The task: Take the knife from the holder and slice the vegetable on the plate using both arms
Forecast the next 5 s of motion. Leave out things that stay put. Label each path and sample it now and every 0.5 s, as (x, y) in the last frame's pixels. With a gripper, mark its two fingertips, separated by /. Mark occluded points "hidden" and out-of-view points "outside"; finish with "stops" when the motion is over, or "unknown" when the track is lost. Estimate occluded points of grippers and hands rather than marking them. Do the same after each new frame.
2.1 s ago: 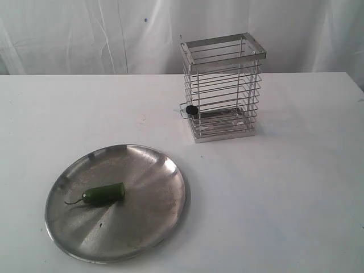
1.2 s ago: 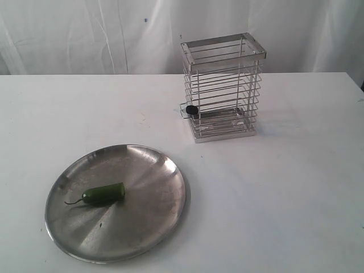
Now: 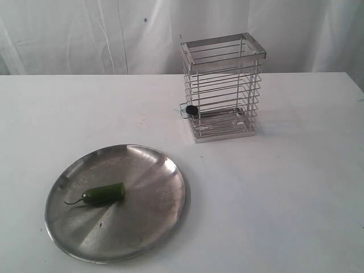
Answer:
black-handled knife: (195, 114) (195, 114) hidden hidden hidden hidden hidden (187, 75) (151, 117) (127, 146) (101, 141)
wire knife holder: (222, 88) (222, 88) (222, 88) (222, 88) (222, 88) (222, 88) (223, 86) (225, 81) stops
robot's right gripper: outside (240, 133)/(257, 109) (201, 122)/(207, 94) (184, 135)/(185, 109) (187, 126)/(188, 104) (189, 124)/(190, 108) (194, 103)/(196, 93) (209, 64)/(216, 54) (157, 102)/(168, 91) (166, 166)/(179, 157) (145, 147)/(159, 138)

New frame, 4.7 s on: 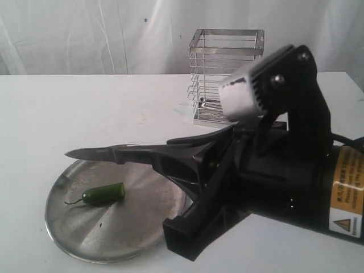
black-handled knife: (121, 154) (89, 132) (78, 128) (68, 125) (73, 136) (103, 154) (144, 171) (140, 201) (134, 203) (136, 190) (120, 179)
robot's left gripper: outside outside (23, 157)/(28, 158) (43, 125)/(54, 127) (43, 125)/(54, 128) (45, 140)/(56, 143) (37, 171)/(62, 182) (55, 178)/(77, 199) (54, 181)/(76, 202) (81, 191)/(95, 216) (87, 179)/(96, 202)
robot's right gripper: (155, 158)/(168, 148) (131, 135)/(146, 126) (69, 89)/(87, 83) (90, 115)/(106, 108) (108, 177)/(123, 167) (123, 181)/(137, 173) (166, 208)/(179, 203) (152, 245)/(166, 239) (143, 250)/(156, 243) (148, 231)/(162, 225) (130, 211)/(146, 205)

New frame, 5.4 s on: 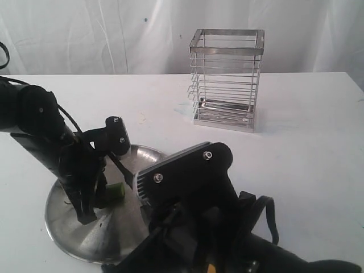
black-handled knife: (124, 171) (132, 171) (136, 175) (135, 180) (135, 182) (144, 170) (147, 161) (146, 160) (146, 162) (147, 165) (148, 164)
green cucumber piece: (103, 194) (104, 193) (101, 189) (99, 178) (100, 163) (100, 163) (99, 164) (99, 164) (98, 167) (86, 167) (72, 192)
round steel plate: (115, 203) (115, 203) (113, 201) (111, 200) (111, 200) (111, 200) (111, 200) (112, 200) (109, 203) (99, 211) (92, 217)
robot's left gripper: (102, 187)/(109, 209) (106, 186)/(112, 201) (88, 209)/(100, 232) (90, 172)/(98, 198) (97, 149)/(102, 176) (88, 154)/(93, 181) (92, 154)/(98, 186) (101, 152)/(107, 184) (107, 160)/(109, 177) (83, 170)/(85, 187) (74, 191)/(85, 204)
robot's right gripper: (146, 210)/(161, 203) (148, 209)/(163, 202) (155, 204)/(170, 198) (152, 208)/(166, 202) (150, 210)/(164, 203) (163, 192)/(177, 187) (162, 191)/(176, 185) (159, 189)/(174, 183) (160, 189)/(175, 183) (158, 190)/(172, 184) (162, 180)/(177, 174)

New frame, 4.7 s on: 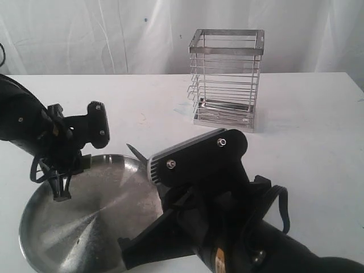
black-handled knife: (148, 165) (147, 164) (143, 166) (142, 168) (146, 164) (141, 151) (154, 163) (153, 177) (137, 198) (122, 204) (123, 205)
green cucumber piece: (73, 163) (72, 217) (78, 220) (81, 212) stops
round steel plate: (92, 217) (92, 217) (97, 210) (100, 206) stops
robot's left gripper: (76, 156)/(81, 174) (75, 216)/(89, 227) (78, 214)/(93, 223) (82, 204)/(97, 213) (76, 177)/(99, 189) (77, 186)/(102, 195) (89, 181)/(111, 193) (71, 165)/(79, 200) (97, 165)/(91, 214) (100, 176)/(96, 206) (100, 197)/(98, 206)
robot's right gripper: (160, 188)/(175, 182) (158, 181)/(173, 175) (153, 186)/(168, 180) (152, 187)/(168, 181) (157, 185)/(172, 179) (155, 169)/(171, 163) (158, 173)/(174, 166) (172, 192)/(185, 179) (167, 223)/(179, 205) (157, 229)/(168, 211) (160, 228)/(171, 209)

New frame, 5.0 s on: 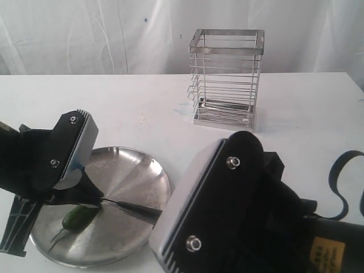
black-handled knife: (122, 205) (133, 209) (131, 203) hidden hidden hidden hidden (122, 172) hidden hidden hidden
robot's left gripper: (100, 197)/(97, 206) (99, 205)/(98, 209) (95, 201)/(94, 206) (90, 201)/(89, 206) (90, 202)/(89, 206) (89, 202)/(89, 206) (88, 188)/(88, 192) (67, 139)/(71, 169) (45, 184)/(60, 214) (55, 185)/(76, 207) (56, 179)/(78, 199)
robot's right gripper: (159, 228)/(170, 209) (186, 239)/(204, 206) (224, 206)/(240, 174) (169, 234)/(166, 194) (173, 216)/(169, 182) (171, 215)/(168, 194) (168, 205)/(170, 189) (186, 219)/(193, 206) (156, 227)/(166, 217) (150, 254)/(159, 243) (136, 258)/(145, 248)

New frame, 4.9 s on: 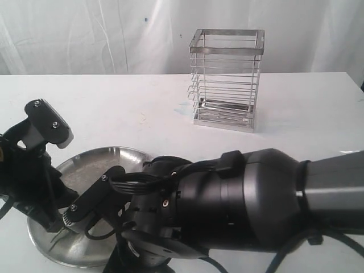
robot's left gripper: (56, 179)/(78, 200) (56, 178)/(78, 198) (61, 173)/(79, 189) (59, 172)/(81, 190) (59, 169)/(83, 187) (60, 168)/(83, 186) (62, 169)/(81, 184) (62, 173)/(85, 190) (63, 173)/(85, 189) (72, 177)/(78, 182) (71, 165)/(73, 166)
robot's right gripper: (136, 260)/(145, 250) (134, 246)/(143, 237) (131, 251)/(140, 242) (136, 251)/(145, 243) (134, 250)/(143, 242) (132, 255)/(141, 247) (132, 257)/(141, 249) (131, 256)/(140, 248) (130, 255)/(139, 247) stops

